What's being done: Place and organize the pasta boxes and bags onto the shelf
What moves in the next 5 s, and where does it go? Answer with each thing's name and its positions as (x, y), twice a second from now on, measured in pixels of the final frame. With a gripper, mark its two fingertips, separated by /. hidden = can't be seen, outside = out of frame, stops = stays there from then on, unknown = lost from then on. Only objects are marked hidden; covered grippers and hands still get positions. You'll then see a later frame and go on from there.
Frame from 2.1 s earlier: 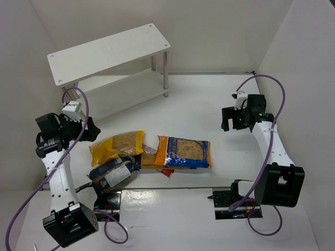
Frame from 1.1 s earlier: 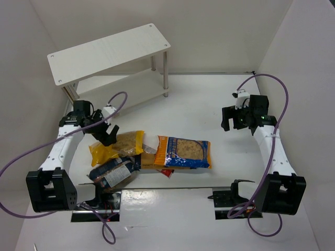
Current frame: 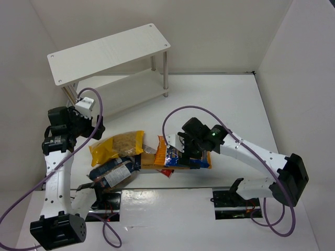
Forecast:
blue and orange pasta bag: (183, 153) (183, 153) (180, 148) (173, 141) (168, 127) (158, 123) (149, 126) (145, 124) (141, 125) (140, 124) (141, 123)
robot's left gripper: (87, 122)/(104, 128) (88, 122)/(105, 128) (91, 122)/(108, 128) (110, 122)/(122, 133) (122, 122)/(127, 138) (123, 123)/(128, 140) (122, 119)/(127, 137) (124, 122)/(128, 140) (126, 124)/(129, 142) (127, 128)/(128, 136) (125, 123)/(127, 130)
robot's right gripper: (188, 166)/(188, 147) (189, 168)/(190, 150) (186, 152)/(187, 150) (174, 138)/(174, 135) (172, 120)/(173, 119) (162, 114)/(162, 112) (152, 121)/(151, 120) (146, 117)/(146, 116) (141, 120)/(140, 119) (138, 120)/(137, 119) (140, 121)/(135, 114)

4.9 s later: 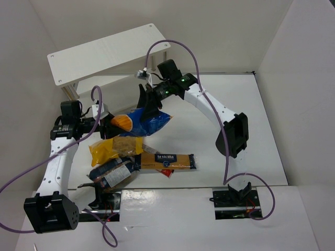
blue and orange pasta bag: (141, 122) (138, 121) (132, 115) (131, 107) (123, 95) (113, 83) (104, 87) (103, 122) stops
robot's left gripper: (126, 123)/(127, 130) (125, 123)/(127, 129) (118, 113)/(121, 118) (116, 105)/(119, 112) (109, 91)/(112, 98) (98, 77)/(104, 83) (81, 62)/(88, 66) (90, 70)/(90, 71) (93, 114)/(110, 125) (86, 116)/(103, 126) (90, 121)/(105, 131)
robot's right gripper: (139, 121)/(135, 114) (159, 107)/(159, 101) (172, 106)/(174, 100) (173, 108)/(175, 101) (174, 113)/(178, 106) (178, 116)/(184, 108) (184, 121)/(192, 112) (187, 120)/(195, 112) (186, 125)/(192, 116) (186, 127)/(192, 118) (186, 128)/(192, 118)

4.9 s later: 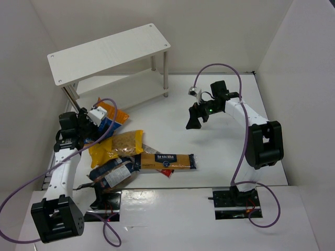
blue and orange pasta bag: (103, 122) (103, 122) (103, 122) (105, 122) (105, 116) (104, 109) (100, 87) (86, 67) (76, 54) (72, 51) (75, 51)
robot's left gripper: (91, 120)/(105, 131) (88, 121)/(103, 130) (91, 123)/(105, 132) (100, 127)/(100, 127) (98, 121)/(98, 121) (98, 111)/(98, 111) (90, 89)/(90, 89) (74, 65)/(74, 65) (64, 52)/(64, 52) (61, 49)/(61, 49) (65, 47)/(65, 47)

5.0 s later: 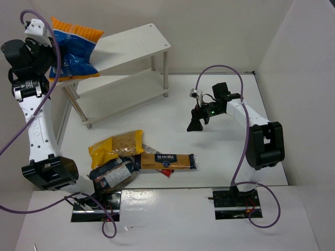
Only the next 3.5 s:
robot's left gripper: (65, 47)/(65, 47) (60, 46)/(68, 47) (51, 41)/(72, 45) (35, 27)/(64, 33) (65, 76)/(88, 84) (87, 119)/(104, 128) (91, 125)/(107, 132) (92, 126)/(107, 133)
robot's right gripper: (187, 130)/(192, 120) (187, 130)/(192, 121) (187, 131)/(191, 121) (187, 131)/(191, 121) (187, 131)/(191, 121) (191, 119)/(200, 110) (224, 116)/(243, 114) (225, 121)/(244, 119)

